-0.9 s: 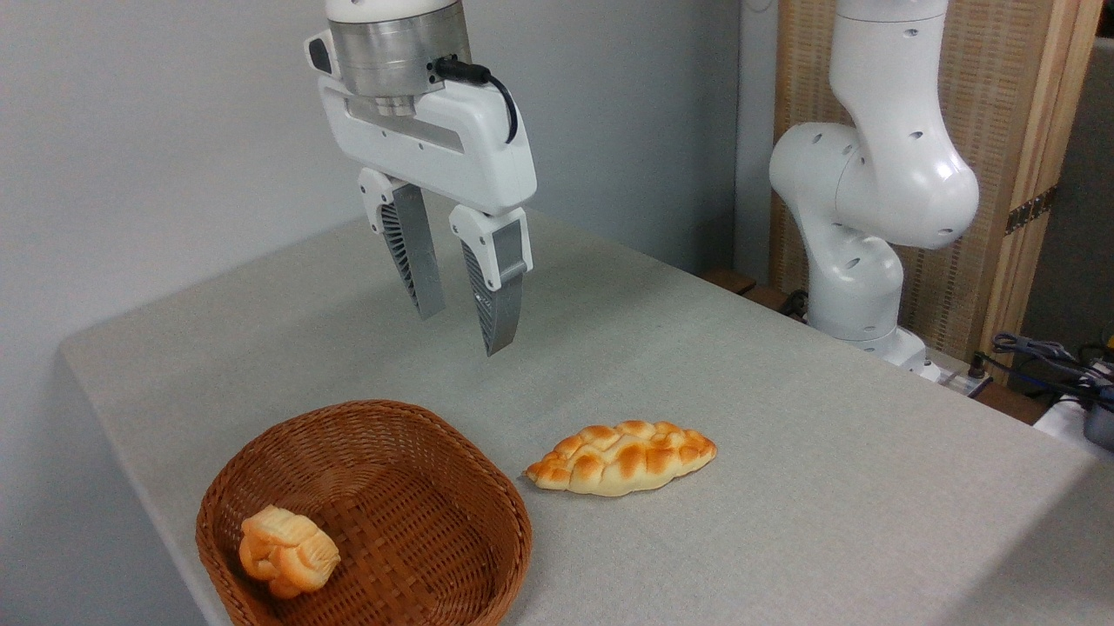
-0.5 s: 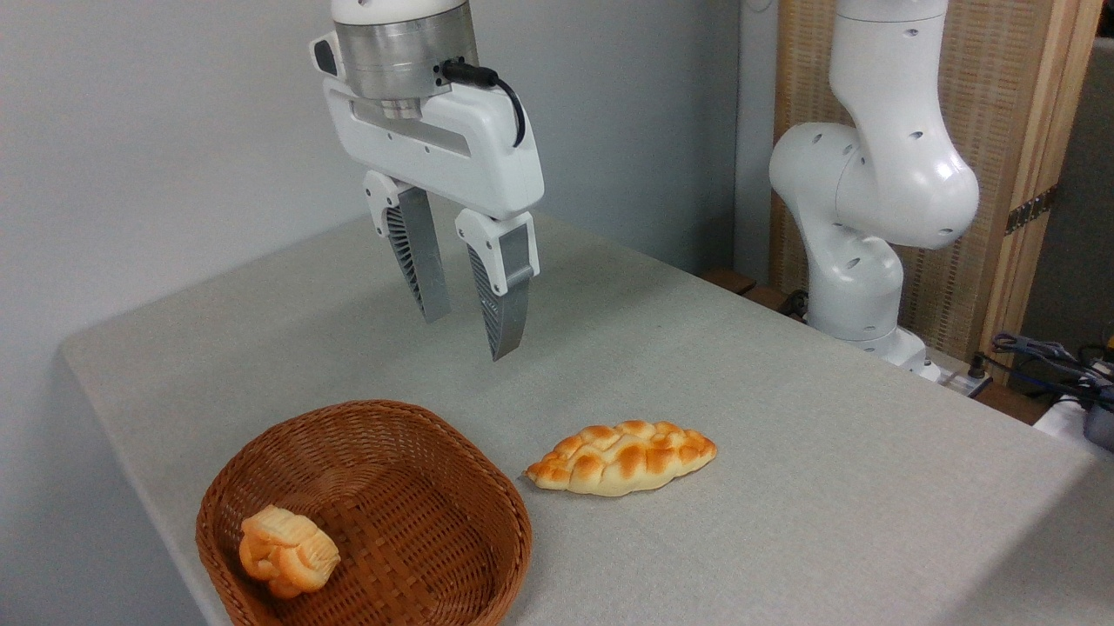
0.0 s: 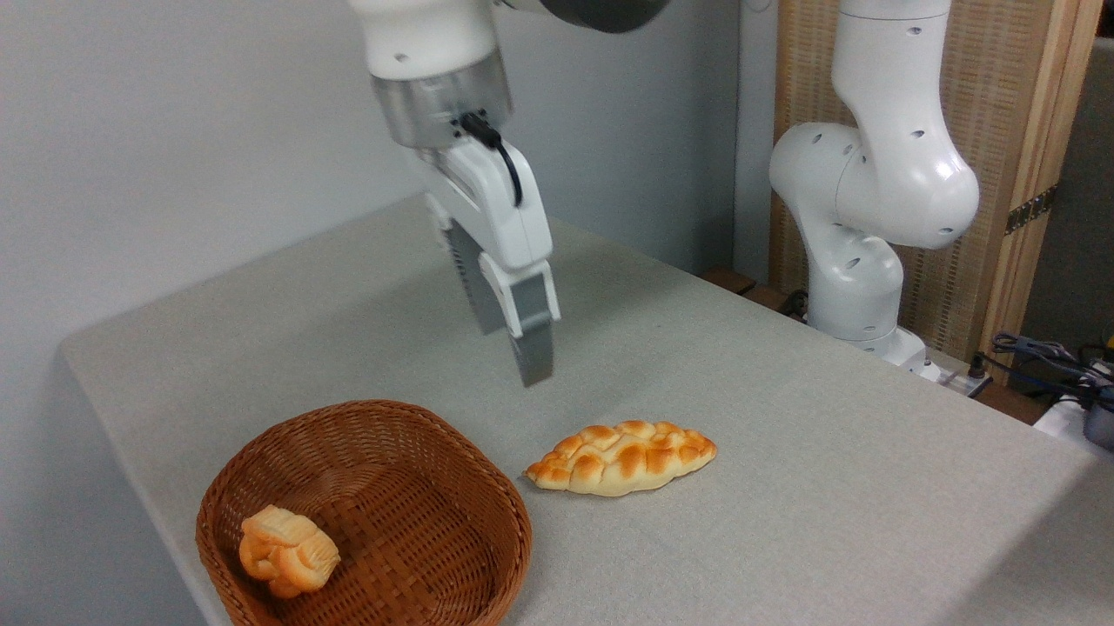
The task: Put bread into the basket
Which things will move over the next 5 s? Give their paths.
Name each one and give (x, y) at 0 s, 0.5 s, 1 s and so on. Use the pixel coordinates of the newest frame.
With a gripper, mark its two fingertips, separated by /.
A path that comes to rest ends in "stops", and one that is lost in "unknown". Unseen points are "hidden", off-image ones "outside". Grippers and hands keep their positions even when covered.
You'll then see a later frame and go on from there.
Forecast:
long braided bread loaf: (621, 457) (621, 457) (621, 457) (621, 457) (626, 447) (539, 399) (386, 443) (369, 499) (390, 551) (406, 593) (406, 593)
white gripper with gray fingers: (538, 381)/(493, 330) (628, 449)/(609, 393) (637, 474)/(620, 420) (641, 483)/(629, 442) (642, 462)/(634, 439) (563, 406)/(553, 386) (425, 444)/(409, 424) (421, 432)/(390, 402) (454, 401)/(405, 358) (489, 366)/(423, 319) (501, 361)/(432, 320)

